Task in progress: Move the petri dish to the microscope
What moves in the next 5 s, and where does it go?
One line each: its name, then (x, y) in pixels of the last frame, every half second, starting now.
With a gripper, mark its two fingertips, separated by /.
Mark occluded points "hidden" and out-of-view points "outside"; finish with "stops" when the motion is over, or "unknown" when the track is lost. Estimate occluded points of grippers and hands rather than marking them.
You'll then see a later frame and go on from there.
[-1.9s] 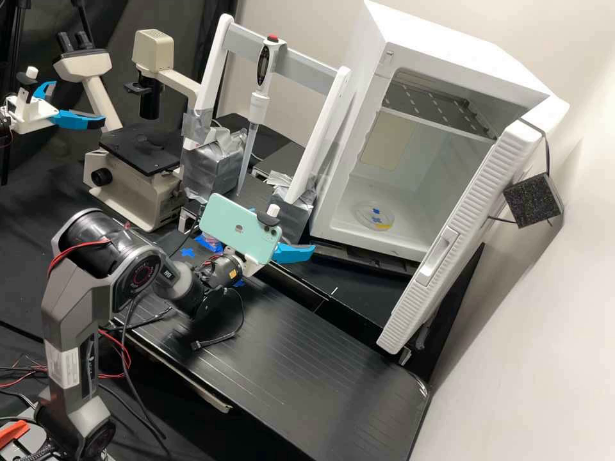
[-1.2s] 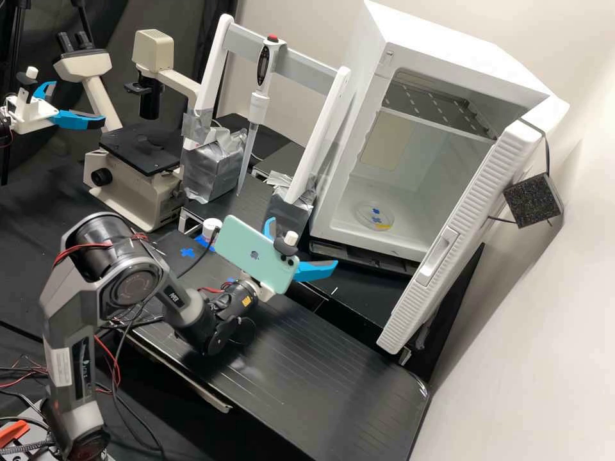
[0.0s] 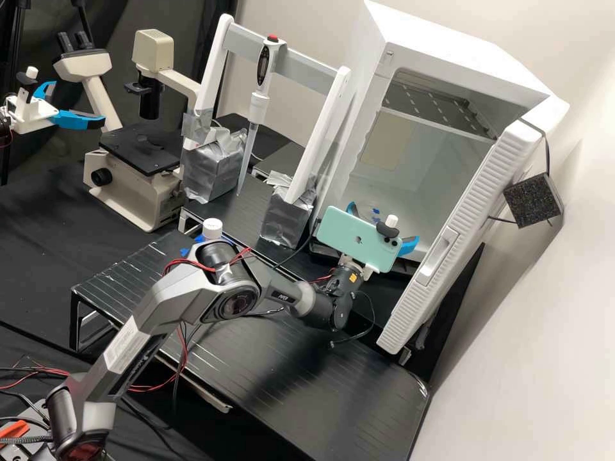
clear petri dish with blue tape: (374, 216) hidden hidden (374, 216) (374, 216) hidden hidden hidden (381, 217) (385, 221) (392, 224)
robot's right gripper: (418, 238)/(353, 204) (420, 225)/(353, 199) (414, 208)/(347, 187) (406, 221)/(341, 200) (409, 219)/(345, 199) (400, 214)/(359, 202) (401, 215)/(361, 203) (401, 216)/(360, 203) (400, 216)/(359, 204) (402, 218)/(361, 206) (419, 227)/(354, 208)

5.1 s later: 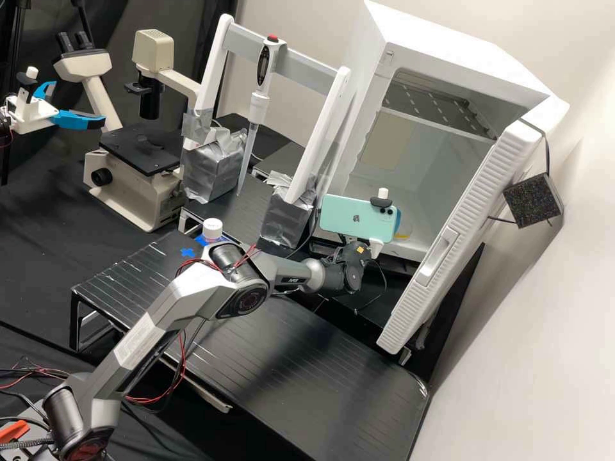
robot's right gripper: (419, 228)/(355, 209) (419, 230)/(354, 210) (444, 233)/(377, 207) (450, 239)/(383, 210) (448, 222)/(378, 192) (431, 223)/(363, 194) (419, 226)/(353, 198) (418, 235)/(353, 207) (422, 236)/(359, 205) (424, 227)/(361, 195) (422, 223)/(358, 192)

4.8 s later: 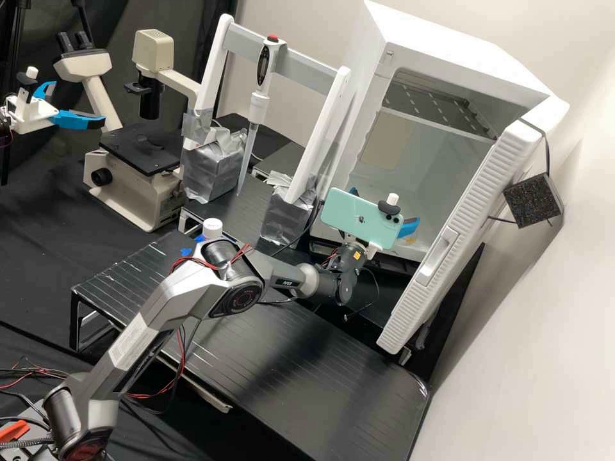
clear petri dish with blue tape: (386, 229) hidden hidden hidden hidden hidden hidden hidden (373, 224) (363, 230) (357, 251)
robot's right gripper: (421, 222)/(357, 191) (430, 230)/(366, 197) (423, 242)/(361, 209) (422, 240)/(367, 210) (419, 233)/(379, 212) (419, 234)/(380, 213) (421, 234)/(382, 213) (419, 236)/(380, 215) (389, 216)/(347, 198) (383, 233)/(342, 213) (381, 245)/(338, 227)

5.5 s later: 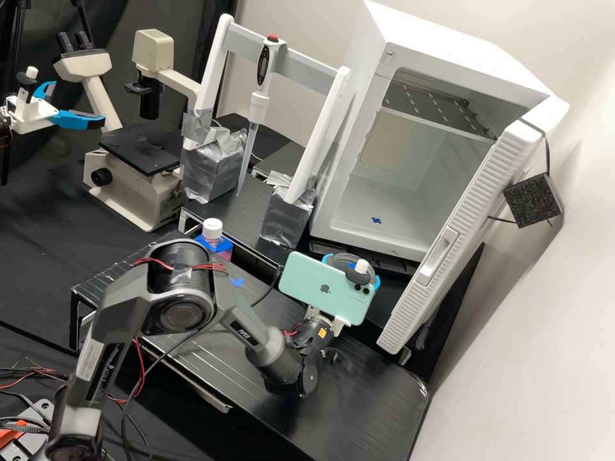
clear petri dish with blue tape: (351, 272) (329, 271) (288, 249) (219, 195) (150, 140) (114, 106) hidden hidden hidden hidden (135, 137)
robot's right gripper: (378, 279)/(333, 258) (353, 295)/(306, 271) (335, 265)/(287, 245) (190, 122)/(123, 120) (148, 107)/(80, 111) (157, 107)/(98, 109) (155, 100)/(99, 101) (158, 116)/(107, 110) (154, 130)/(105, 125) (156, 131)/(109, 124) (157, 138)/(112, 131)

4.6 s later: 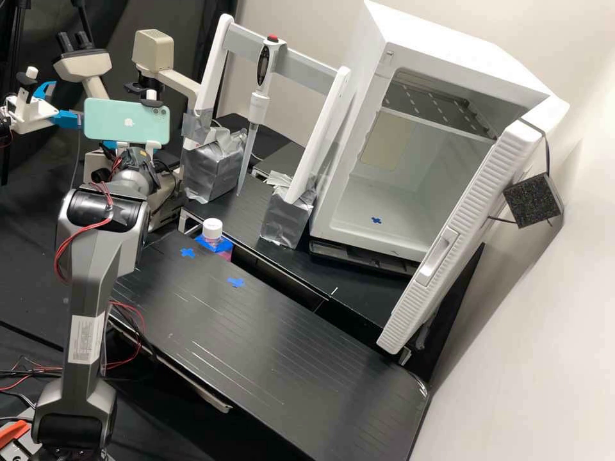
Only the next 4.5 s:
clear petri dish with blue tape: hidden (135, 137) (139, 137) (144, 138) stops
robot's right gripper: (157, 134)/(110, 126) (157, 137)/(111, 131) (161, 140)/(116, 137) (173, 140)/(130, 134) (183, 143)/(115, 134) (179, 147)/(110, 140) (157, 147)/(79, 139) (205, 193)/(120, 178) (252, 265)/(178, 224) (263, 265)/(190, 213)

